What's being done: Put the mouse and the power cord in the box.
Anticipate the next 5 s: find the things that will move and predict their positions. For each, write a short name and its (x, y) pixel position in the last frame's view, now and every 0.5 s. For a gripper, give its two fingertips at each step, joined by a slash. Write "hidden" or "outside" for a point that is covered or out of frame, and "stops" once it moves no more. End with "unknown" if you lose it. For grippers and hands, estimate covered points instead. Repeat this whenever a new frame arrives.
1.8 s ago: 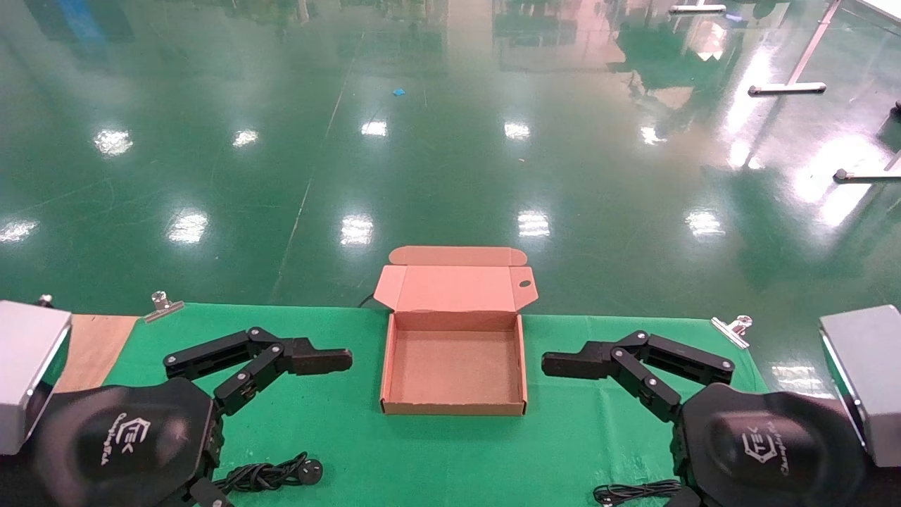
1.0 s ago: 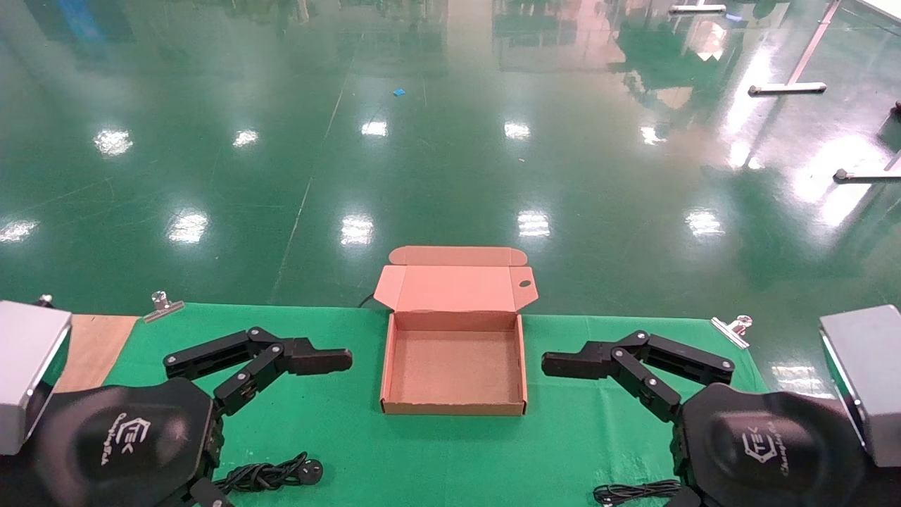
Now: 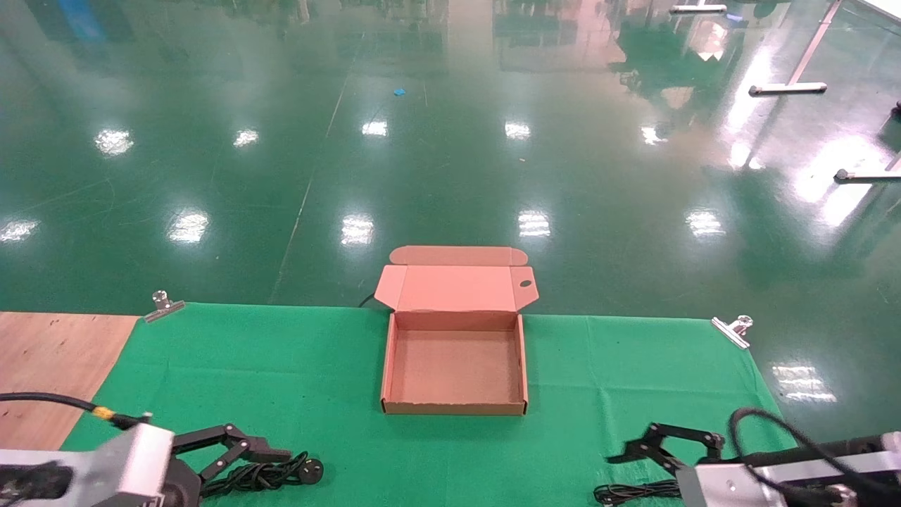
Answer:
black bundled power cord: (265, 475) (265, 475) (265, 475) (265, 475) (265, 475) (264, 479) (263, 482) (252, 480) (233, 478) (227, 473) (222, 476)
robot's left gripper: outside/(286, 457) outside/(262, 461) (236, 506)/(248, 447) (247, 500)/(255, 442) (246, 506)/(256, 451) (251, 500)/(258, 464) (255, 499)/(258, 485) (252, 487)/(254, 480) (248, 484)/(249, 481) (222, 484)/(223, 473) (219, 493)/(215, 463)
robot's right gripper: outside/(616, 489) outside/(661, 456) outside/(629, 463) outside/(626, 464) outside/(633, 472) outside/(636, 487) outside/(639, 506) outside/(641, 506) outside outside outside

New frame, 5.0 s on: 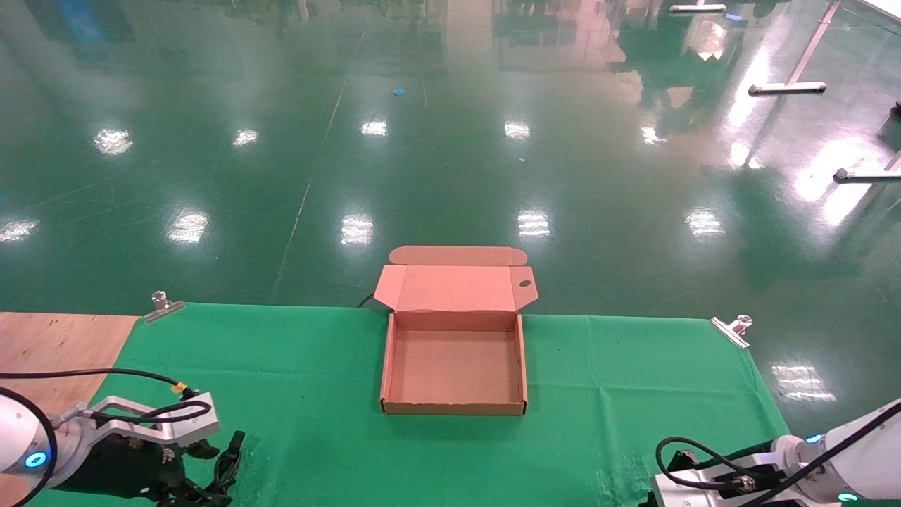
black bundled power cord: (222, 476) (222, 476) (222, 476) (222, 476) (226, 476) (226, 477) (224, 449) (270, 372) (314, 285) (368, 250) (416, 292)
black wired mouse: hidden hidden hidden hidden hidden hidden (676, 497) (648, 407) (595, 319) (551, 275) (583, 301)
robot's left gripper: (219, 493)/(215, 463) (213, 501)/(199, 459) outside/(204, 481) outside/(199, 481) outside/(207, 486) (223, 504)/(218, 483) (245, 451)/(244, 434) (281, 400)/(287, 382) (313, 280)/(319, 265) (358, 262)/(364, 247) (424, 296)/(429, 283)
robot's right gripper: outside outside outside outside outside outside (659, 480)/(658, 475) (632, 375)/(630, 370) (562, 284)/(561, 279) (533, 256)/(532, 252) (574, 288)/(573, 283)

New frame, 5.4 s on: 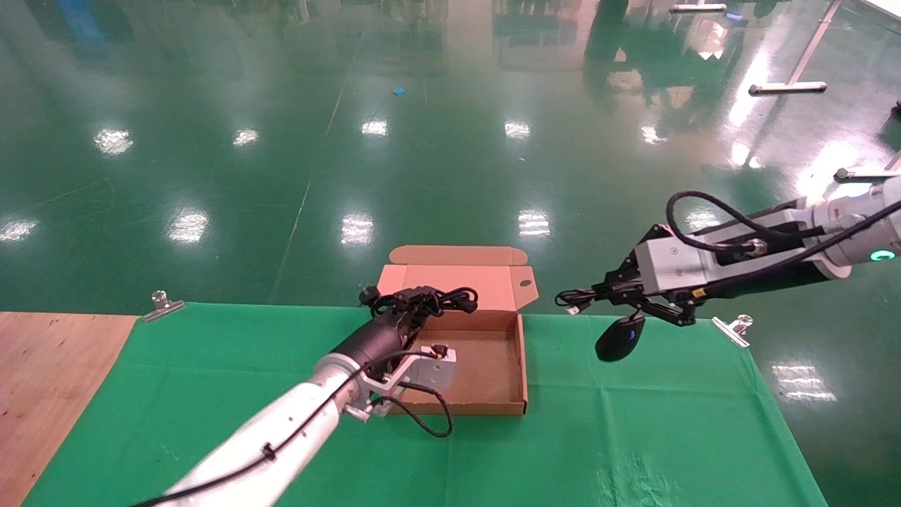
black bundled power cord: (420, 300) (436, 324) (456, 351) (461, 358) (466, 365) (470, 372) stops
black wired mouse: (614, 330) (627, 343) (638, 362) (595, 354) (553, 346) (511, 338) (487, 372) (487, 377) stops
robot's left gripper: (429, 308)/(433, 296) (452, 347)/(456, 335) (454, 358)/(460, 345) (454, 378)/(462, 352) (416, 384)/(418, 336) (316, 375)/(309, 316) (277, 380)/(264, 323) (275, 380)/(260, 323) (284, 378)/(268, 320) (315, 371)/(294, 306) (335, 376)/(314, 301)
robot's right gripper: (601, 307)/(600, 302) (612, 327)/(611, 323) (614, 335)/(613, 330) (592, 335)/(591, 330) (530, 320)/(529, 316) (483, 312)/(482, 308) (459, 342)/(458, 339) (454, 362)/(452, 356) (458, 370)/(453, 349) (448, 405)/(448, 358) (448, 420)/(462, 356)

